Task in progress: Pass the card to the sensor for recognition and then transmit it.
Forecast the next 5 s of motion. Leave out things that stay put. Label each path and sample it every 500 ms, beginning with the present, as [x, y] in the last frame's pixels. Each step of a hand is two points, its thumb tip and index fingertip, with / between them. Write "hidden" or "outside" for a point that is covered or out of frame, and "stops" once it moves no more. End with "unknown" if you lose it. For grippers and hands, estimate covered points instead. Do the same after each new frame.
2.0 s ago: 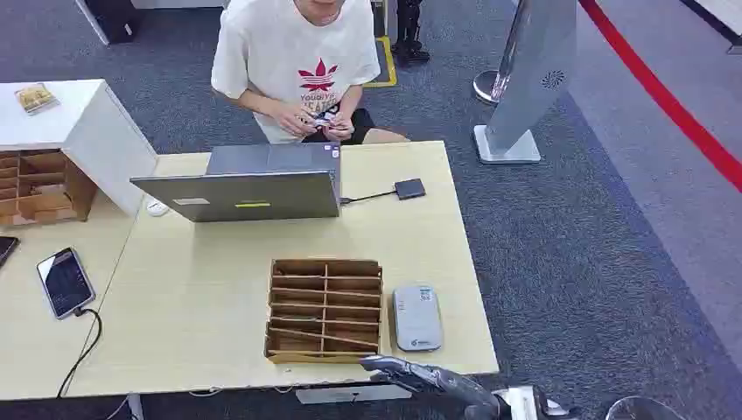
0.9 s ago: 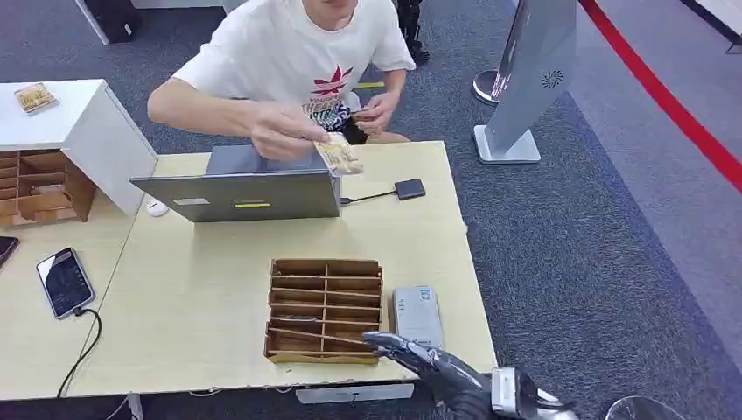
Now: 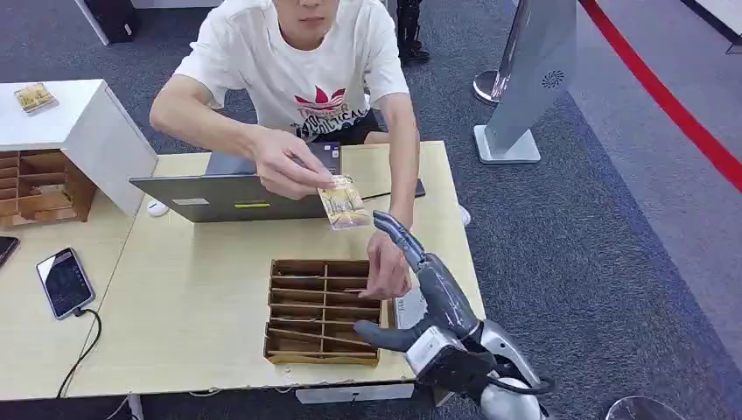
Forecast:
yellow printed card: [343, 202] [343, 198] [356, 202] [347, 208] [339, 213] [332, 221] [330, 224] [332, 224] [385, 253] [425, 285] [427, 291]
grey robot hand: [355, 327]/[373, 215] [337, 299]/[365, 191] [336, 263]/[374, 167] [340, 247]/[362, 183] [343, 231]/[349, 198] [345, 224]/[342, 208] [342, 226]/[340, 209] [348, 225]/[344, 209] [408, 252]/[407, 237] [447, 283]/[444, 269] [445, 288]/[442, 274]
human hand on the left: [326, 184]/[336, 181] [323, 182]/[334, 179] [335, 186]/[345, 183] [327, 198]/[336, 194] [320, 210]/[327, 204] [301, 213]/[308, 214] [301, 115]/[306, 122] [342, 126]/[346, 133] [327, 111]/[321, 116] [361, 109]/[355, 117] [494, 127]/[488, 135]
human hand on the right: [371, 284]/[361, 296] [362, 292]/[380, 303] [385, 152]/[394, 162] [382, 143]/[391, 150] [380, 133]/[388, 138] [378, 125]/[386, 127] [359, 100]/[370, 104] [378, 113]/[387, 115] [411, 77]/[416, 84] [474, 83]/[480, 91] [579, 115]/[583, 122]

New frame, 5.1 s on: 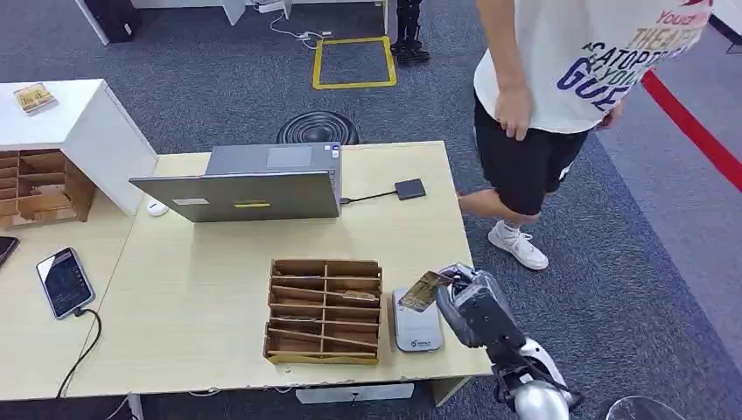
yellow printed card: [425, 291] [424, 296] [423, 300] [422, 306] [422, 313] [422, 310] stops
yellow printed card: hidden hidden hidden hidden hidden [707, 289] [567, 231] [410, 228] [350, 338] stops
grey robot hand: [443, 288]/[441, 274] [439, 290]/[437, 276] [435, 292]/[433, 279] [431, 294]/[431, 281] [431, 297]/[433, 284] [432, 294]/[434, 280] stops
human hand on the left: [525, 131]/[518, 139] outside outside outside [667, 355]/[661, 371] [712, 276]/[690, 281] [586, 216]/[557, 222] [428, 222]/[387, 231] [364, 324]/[329, 333] [356, 270]/[335, 263] [371, 265]/[342, 253]
human hand on the right: [602, 122]/[605, 129] outside outside outside [723, 350]/[730, 362] [710, 298]/[712, 311] [605, 241]/[594, 253] [540, 210]/[525, 221] [628, 228]/[620, 240] [619, 238]/[611, 256] [610, 243]/[603, 259]

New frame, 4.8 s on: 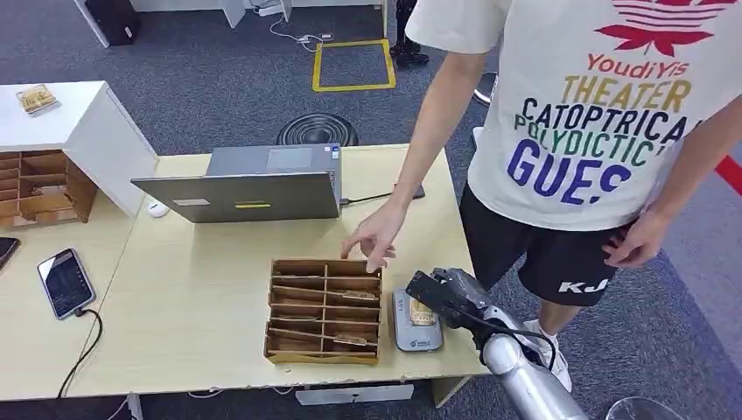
yellow printed card: [423, 305] [423, 305] [423, 305] [423, 305] [423, 305] [423, 305] [423, 305] [422, 301] [424, 286] [426, 271] [420, 247]
grey robot hand: [432, 290]/[435, 276] [432, 290]/[435, 276] [432, 290]/[435, 276] [432, 290]/[435, 276] [432, 290]/[435, 276] [432, 290]/[435, 276] [432, 290]/[435, 276] [432, 286]/[434, 272] [436, 273]/[436, 260] [440, 260]/[437, 248] [440, 236]/[434, 224]
human hand on the left: [371, 269]/[344, 255] [370, 259]/[339, 249] [368, 260]/[340, 251] [421, 198]/[403, 195] [475, 101]/[463, 104] [472, 56]/[460, 59] [444, 37]/[438, 42] outside outside outside [210, 65]/[201, 73]
human hand on the right: [613, 245]/[606, 262] [604, 240]/[597, 255] [601, 237]/[595, 251] [598, 217]/[592, 229] [590, 171]/[586, 182] [584, 136]/[582, 145] [485, 100]/[485, 112] [436, 25]/[436, 41] [398, 48]/[401, 60] [359, 71]/[365, 78] [330, 86]/[338, 90]

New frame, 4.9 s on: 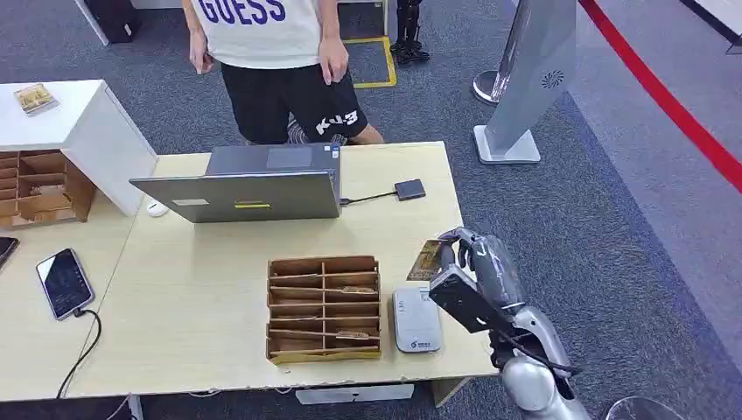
yellow printed card: [428, 260] [390, 196] [356, 153] [337, 145] [303, 126] [250, 100] [279, 132] hidden hidden hidden hidden
grey robot hand: [446, 249]/[441, 238] [412, 183]/[406, 170] [380, 138]/[374, 125] [359, 130]/[354, 117] [333, 164]/[336, 121] [298, 244]/[313, 149] [326, 285]/[326, 228] [343, 286]/[336, 271] [345, 285]/[338, 278] [338, 299]/[333, 270] [329, 311]/[324, 259]
human hand on the left: [210, 65]/[201, 73] outside outside [215, 81]/[211, 87] [215, 89]/[210, 96] [228, 96]/[222, 104] [272, 128]/[267, 136] [285, 138]/[281, 146] [289, 139]/[285, 146] [280, 138]/[272, 145] [273, 133]/[262, 140]
human hand on the right: [326, 79]/[335, 82] [348, 114]/[349, 122] [354, 136]/[347, 157] [341, 134]/[331, 174] [312, 116]/[305, 150] [262, 95]/[263, 107] [286, 125]/[289, 136] [292, 138]/[291, 145] [294, 138]/[289, 145] [284, 134]/[279, 143] [281, 128]/[273, 136]

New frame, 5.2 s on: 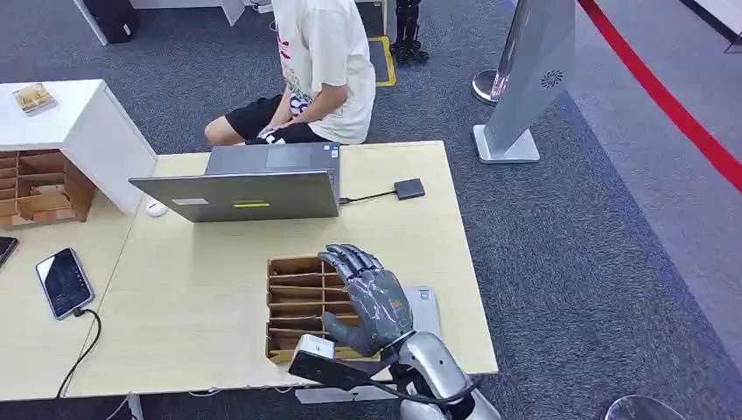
yellow printed card: hidden hidden [357, 290] [357, 290] [357, 290] [357, 290] [357, 290] [357, 291] [363, 272] [391, 240] [401, 234]
grey robot hand: [326, 316]/[320, 255] [328, 313]/[321, 263] [338, 308]/[332, 267] [348, 304]/[343, 272] [358, 300]/[355, 278] [366, 298]/[365, 282] [368, 297]/[365, 286] [370, 297]/[367, 287] [377, 279]/[372, 268] [408, 252]/[404, 241] [421, 247]/[417, 236]
human hand on the left: [271, 130]/[260, 137] [270, 117]/[260, 123] outside outside outside outside outside [263, 108]/[254, 109] [259, 114]/[248, 117] [259, 126]/[247, 133] [265, 136]/[254, 143]
human hand on the right: [282, 125]/[272, 132] [275, 118]/[263, 123] outside outside outside outside outside [274, 114]/[263, 116] [263, 116]/[250, 121] [257, 125]/[245, 133] [263, 133]/[251, 142]

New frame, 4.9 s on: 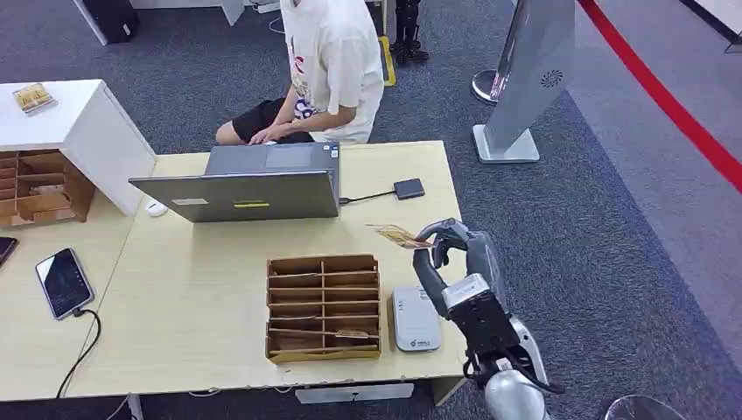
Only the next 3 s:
yellow printed card: [401, 237] [393, 216] [351, 168] [335, 153] [325, 147] [319, 149] [265, 121]
grey robot hand: [421, 251]/[417, 239] [413, 228]/[409, 217] [372, 177]/[369, 167] [354, 158]/[351, 146] [339, 153]/[335, 142] [332, 156]/[327, 145] [314, 165]/[325, 131]
human hand on the right: [262, 133]/[250, 143] [264, 131]/[252, 140] [262, 124]/[251, 133] [261, 116]/[255, 128] [311, 125]/[304, 117] [325, 136]/[319, 139] [279, 115]/[279, 125]

